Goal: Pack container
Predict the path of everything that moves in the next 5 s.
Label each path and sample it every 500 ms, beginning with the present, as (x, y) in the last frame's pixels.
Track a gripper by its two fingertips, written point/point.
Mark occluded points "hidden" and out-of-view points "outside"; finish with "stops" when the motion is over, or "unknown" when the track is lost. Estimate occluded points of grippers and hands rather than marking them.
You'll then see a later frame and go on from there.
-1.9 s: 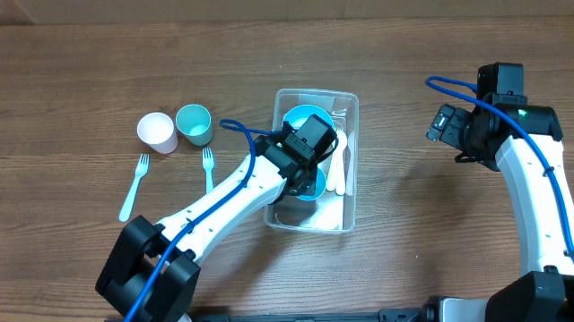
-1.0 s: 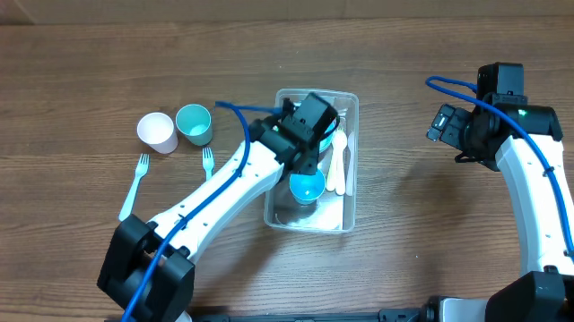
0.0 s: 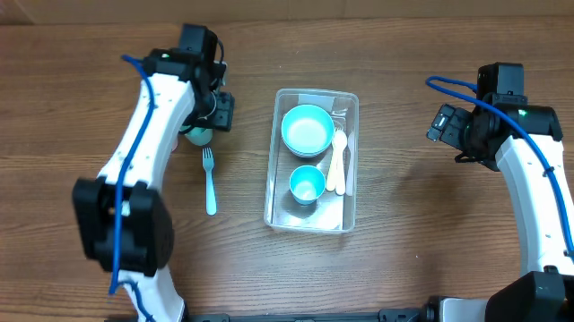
teal green cup: (195, 124) (195, 125) (197, 109) (199, 99) hidden hidden hidden (308, 183) stops
robot's left gripper: (201, 122)/(227, 124) (213, 127)/(217, 128) (211, 124)/(211, 124) (244, 97)/(244, 97) (321, 147)/(321, 147) (320, 176)/(320, 176) (317, 188)/(318, 188) (306, 169)/(337, 182) (171, 123)/(222, 119) (143, 131)/(182, 126) (169, 138)/(185, 139)

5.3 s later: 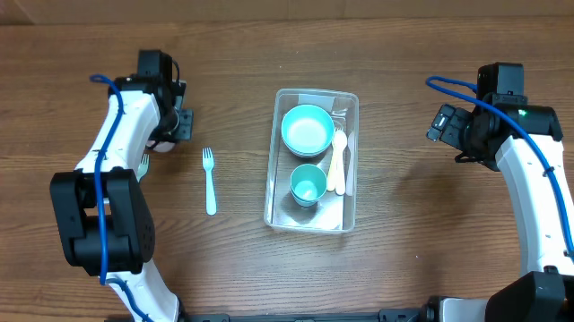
pale pink cup: (156, 131) (189, 96) hidden hidden hidden (309, 182) stops
robot's left gripper: (176, 135)/(176, 135) (210, 102)/(210, 102) (320, 147)/(320, 147) (329, 183)/(329, 183) (310, 179)/(339, 195) (223, 138)/(276, 142) (192, 190)/(240, 177) (184, 192)/(220, 179) (196, 190)/(224, 182) (202, 186)/(218, 183) (207, 182)/(214, 181)

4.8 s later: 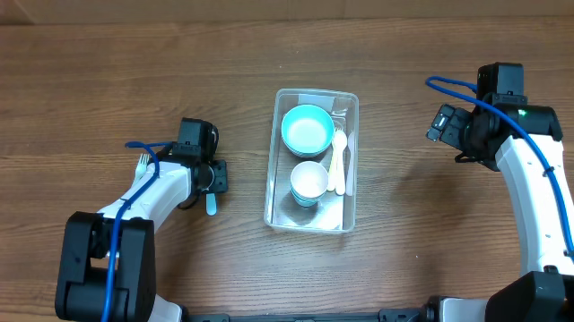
light blue plastic fork: (210, 181) (207, 166) (245, 157) (286, 165) (281, 170) (285, 181) stops
robot's left gripper: (204, 182)/(221, 181) (204, 179)/(206, 178) (247, 151)/(250, 151) (284, 161)/(290, 161) (278, 170)/(283, 170) (273, 176)/(291, 177) (197, 163)/(221, 161) (93, 192)/(140, 176) (113, 174)/(152, 177) (137, 185)/(154, 187) (135, 176)/(143, 177)

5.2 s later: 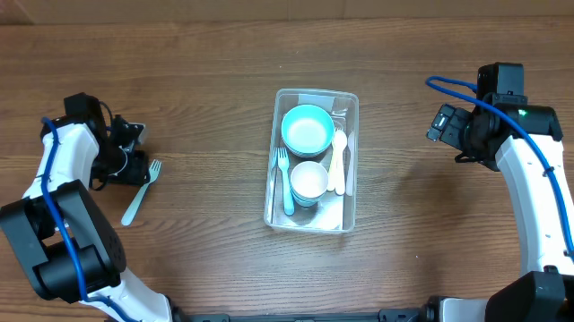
mint plastic fork: (142, 192) (142, 192) (142, 192) (148, 186) (170, 158) (221, 134) (267, 157) (291, 168) (283, 162) (282, 171) (280, 180)
robot's left gripper: (132, 178)/(150, 179) (137, 181)/(151, 185) (140, 189)/(152, 192) (152, 184)/(153, 185) (168, 157)/(169, 157) (231, 126)/(231, 126) (280, 141)/(280, 141) (296, 158)/(297, 159) (283, 153)/(285, 153) (271, 165)/(296, 165) (199, 107)/(246, 96)

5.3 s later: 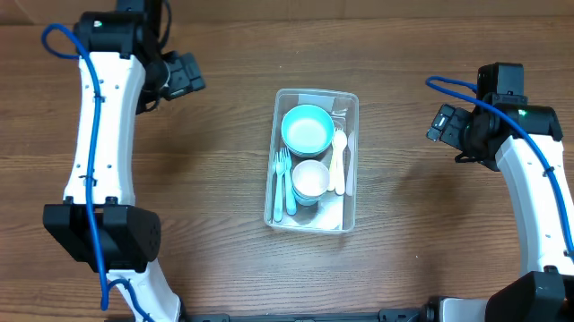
robot's left gripper: (151, 108)/(196, 88) (147, 108)/(192, 89) (147, 108)/(192, 89) (147, 108)/(192, 89) (147, 108)/(192, 89) (147, 108)/(192, 89) (147, 108)/(192, 89) (147, 108)/(192, 89) (146, 107)/(192, 88) (35, 179)/(106, 154) (39, 300)/(105, 287)
robot's right gripper: (437, 131)/(481, 152) (437, 131)/(481, 152) (468, 131)/(526, 149) (451, 172)/(508, 162) (411, 177)/(463, 166) (399, 181)/(447, 172) (397, 184)/(444, 177) stops

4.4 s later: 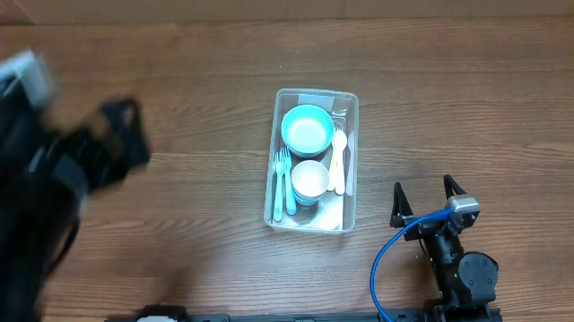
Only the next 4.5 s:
robot's left gripper: (67, 135)/(132, 108) (21, 303)/(91, 293) (87, 218)/(139, 203) (127, 190)/(171, 178) (136, 190)/(181, 181) (137, 185)/(188, 185) (142, 190)/(192, 191) stops

